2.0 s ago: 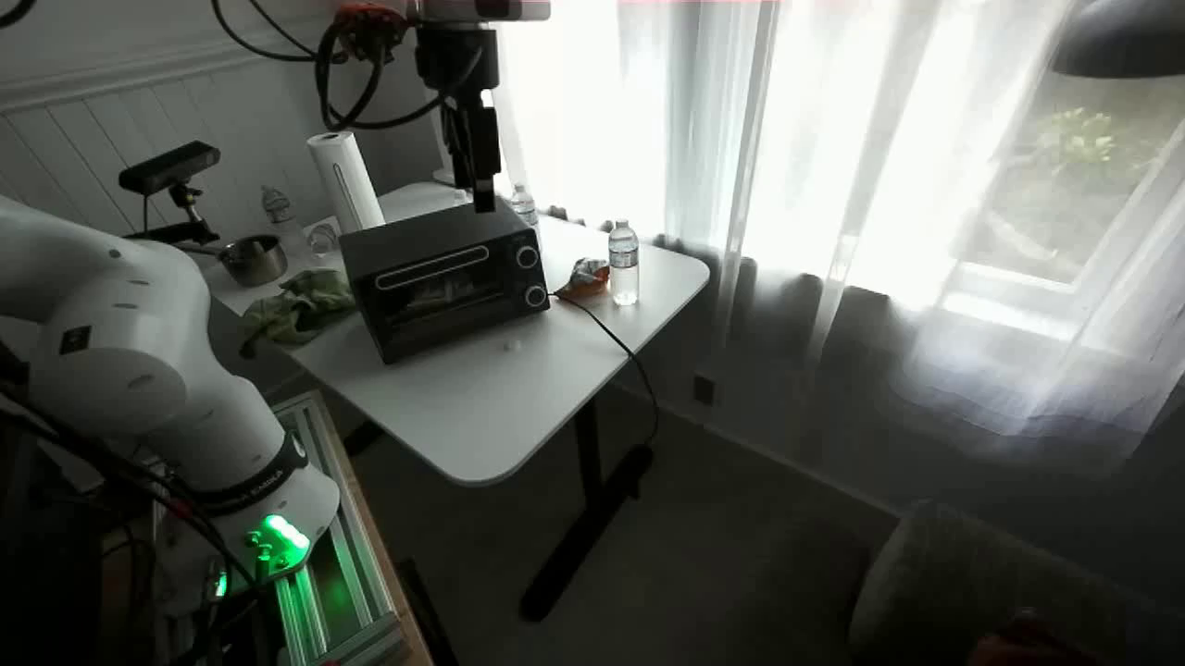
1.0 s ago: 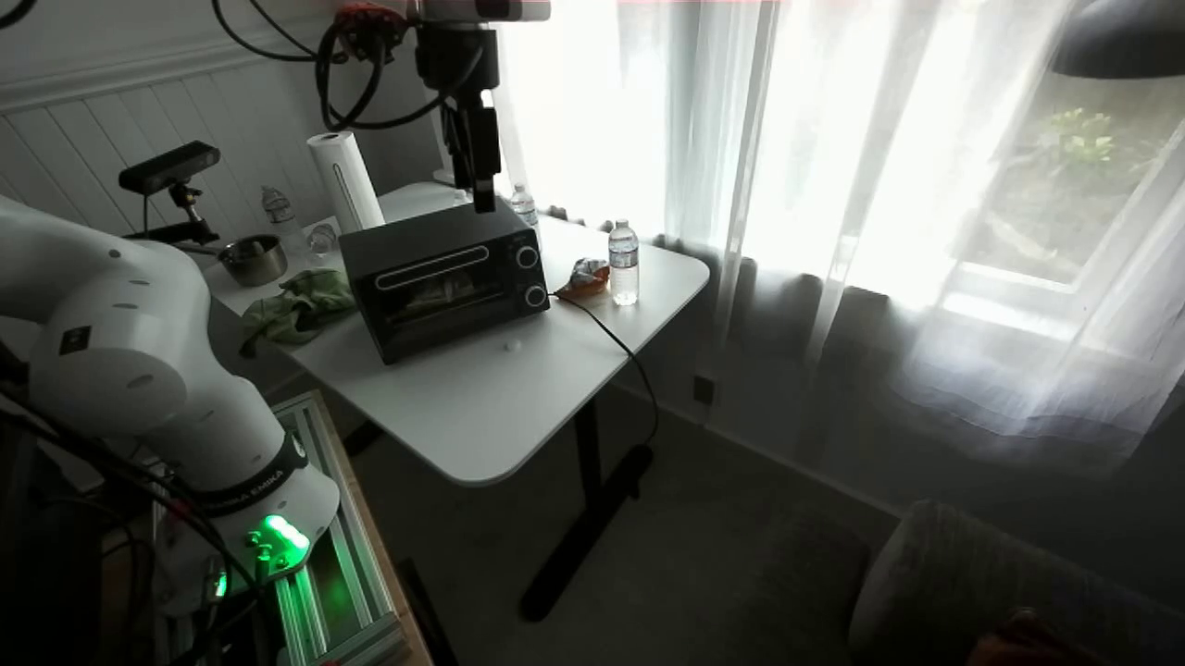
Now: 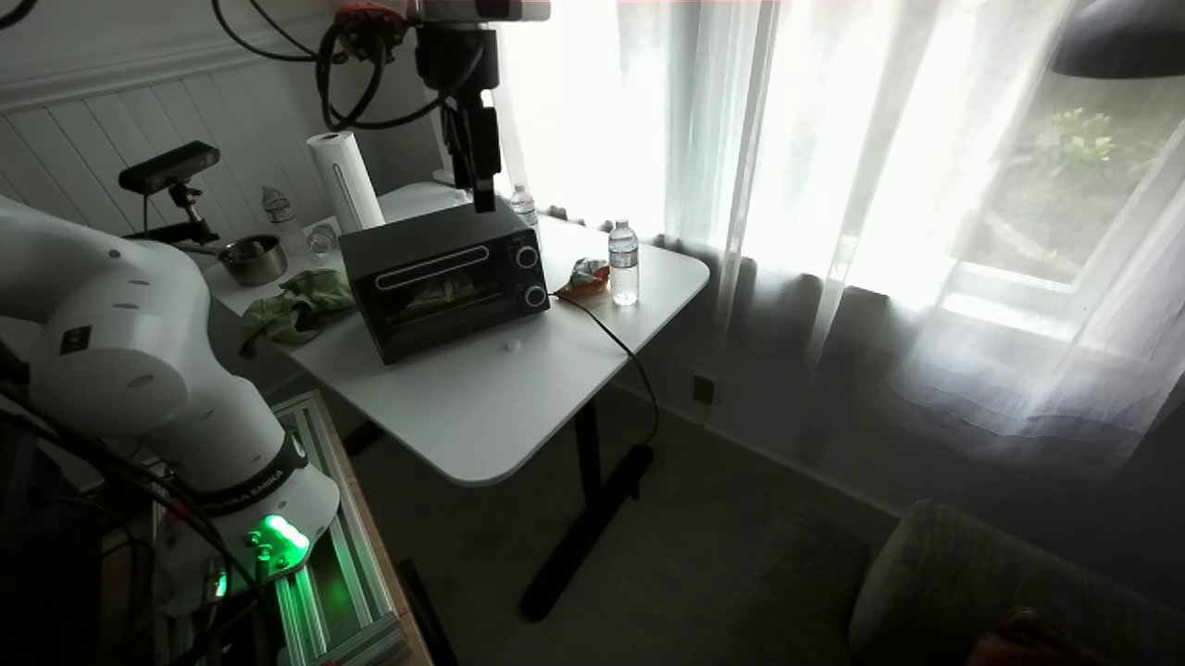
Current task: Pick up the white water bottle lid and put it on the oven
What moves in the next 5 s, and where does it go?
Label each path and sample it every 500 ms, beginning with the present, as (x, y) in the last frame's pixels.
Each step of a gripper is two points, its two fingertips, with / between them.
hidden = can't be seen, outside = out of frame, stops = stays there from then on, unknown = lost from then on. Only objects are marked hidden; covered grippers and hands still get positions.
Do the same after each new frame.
gripper: (486, 210)/(468, 189) (474, 208)/(441, 198) (493, 234)/(453, 231) (501, 260)/(459, 257) (501, 258)/(459, 256) (498, 264)/(455, 262) (503, 276)/(459, 277) (516, 288)/(471, 295) (514, 307)/(470, 315) stops

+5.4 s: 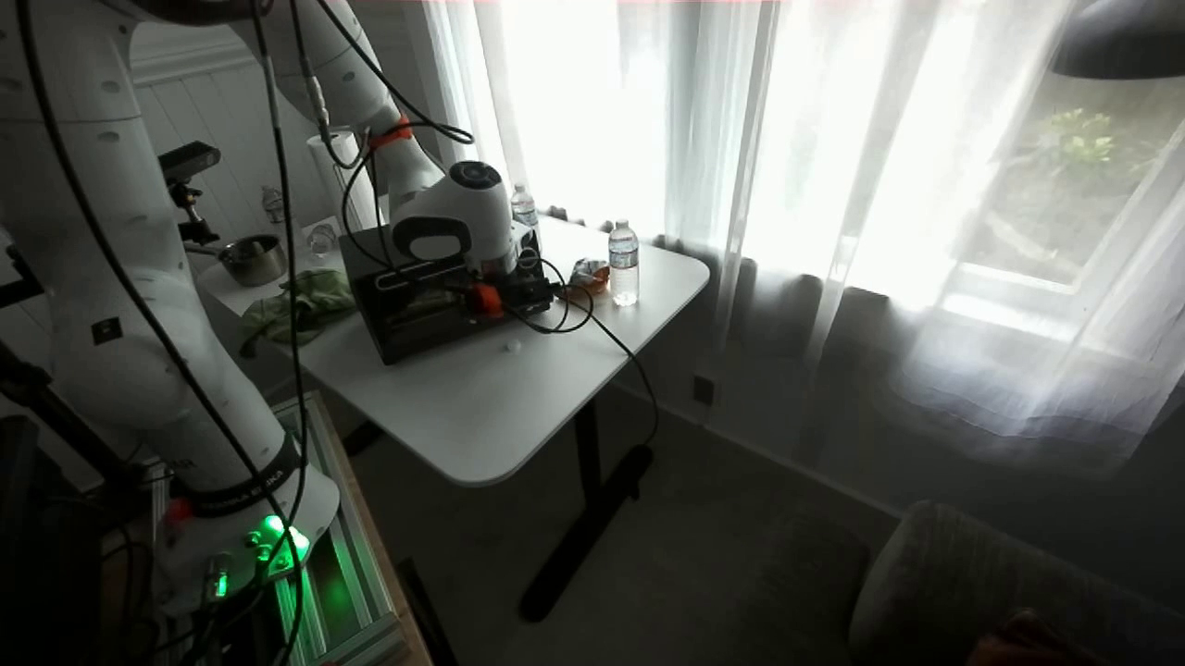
white bottle lid: (513, 346) (513, 346) (513, 346) (513, 346) (513, 346) (514, 344) (518, 339) (524, 306) (517, 267) (479, 222) (443, 220)
gripper: (523, 316)/(481, 326) (526, 330)/(485, 340) (523, 333)/(482, 342) (525, 334)/(485, 344) (522, 338)/(490, 346) (519, 341)/(501, 346) (522, 340)/(510, 342) (532, 303)/(519, 307) (528, 264)/(515, 268) (484, 215)/(471, 220) (446, 217)/(434, 223)

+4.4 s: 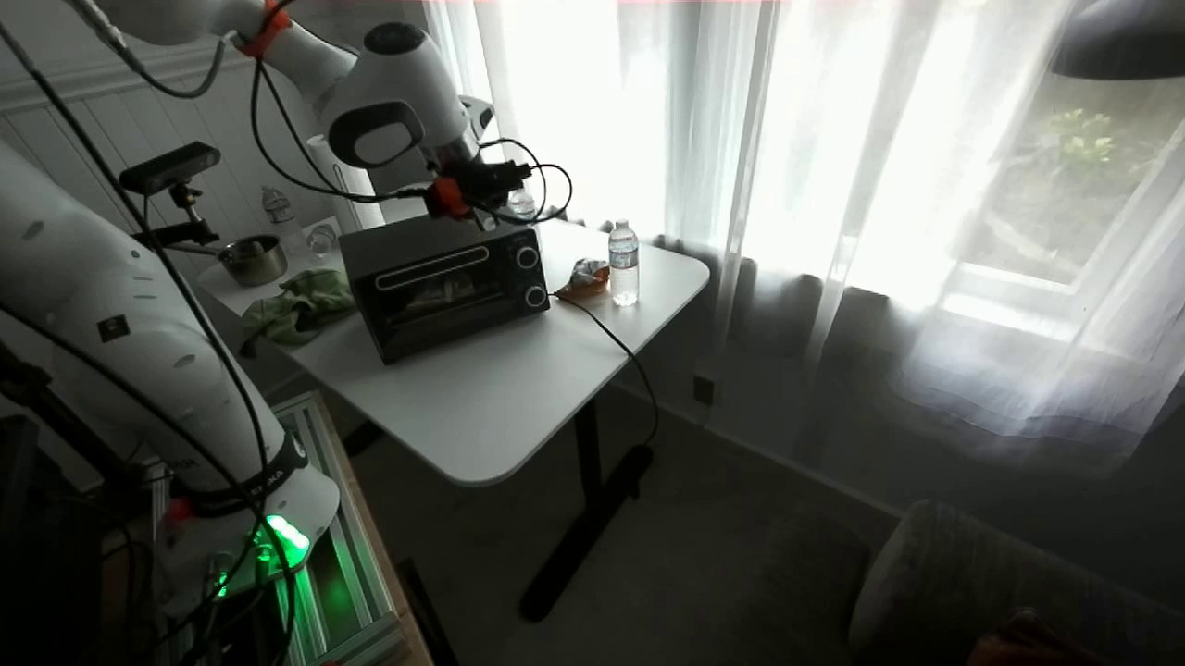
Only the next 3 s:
white bottle lid: (489, 224) (444, 216) (437, 237) stops
gripper: (496, 221)/(483, 226) (450, 213)/(438, 218) (442, 233)/(429, 238) (455, 217)/(421, 231) (460, 196)/(415, 210) (462, 196)/(412, 202) (451, 215)/(398, 213)

